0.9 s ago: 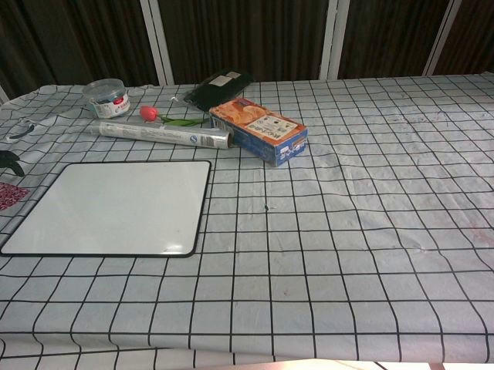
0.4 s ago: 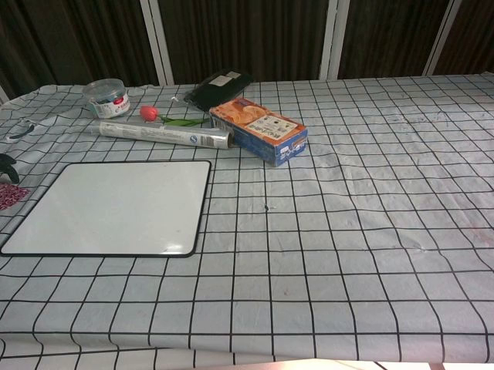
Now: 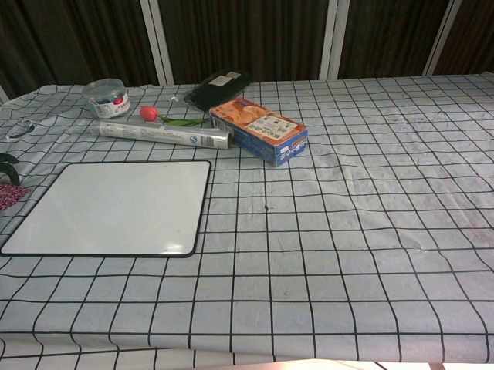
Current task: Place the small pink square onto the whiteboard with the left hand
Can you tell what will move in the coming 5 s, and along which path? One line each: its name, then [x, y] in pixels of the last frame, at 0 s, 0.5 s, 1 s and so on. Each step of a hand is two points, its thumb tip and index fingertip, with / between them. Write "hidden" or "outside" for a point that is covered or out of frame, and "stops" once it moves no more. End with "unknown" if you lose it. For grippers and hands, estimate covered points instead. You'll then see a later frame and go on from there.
small pink patterned square: [5, 196] [4, 196] [7, 189] [35, 182] [84, 187] [112, 204] stops
left robot hand: [0, 207]/[17, 185] [0, 207]/[18, 186] [0, 199]/[11, 180] [25, 190]/[38, 172] [69, 198]/[92, 170] [90, 211]/[125, 164] outside outside outside outside outside

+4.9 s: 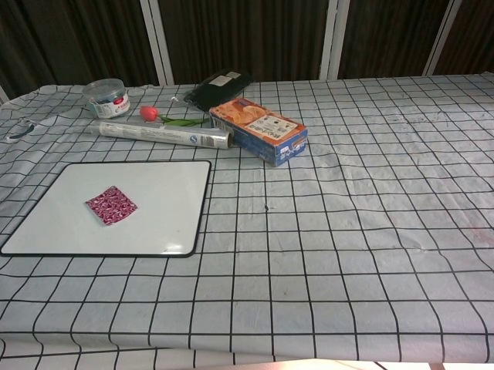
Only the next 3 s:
round teal magnet: hidden hidden hidden [118, 183] [114, 191] [101, 200] [104, 204]
left robot hand: outside outside outside [115, 192]/[126, 177] [112, 200]/[122, 185] [100, 209]/[108, 195] [104, 209]/[126, 179]

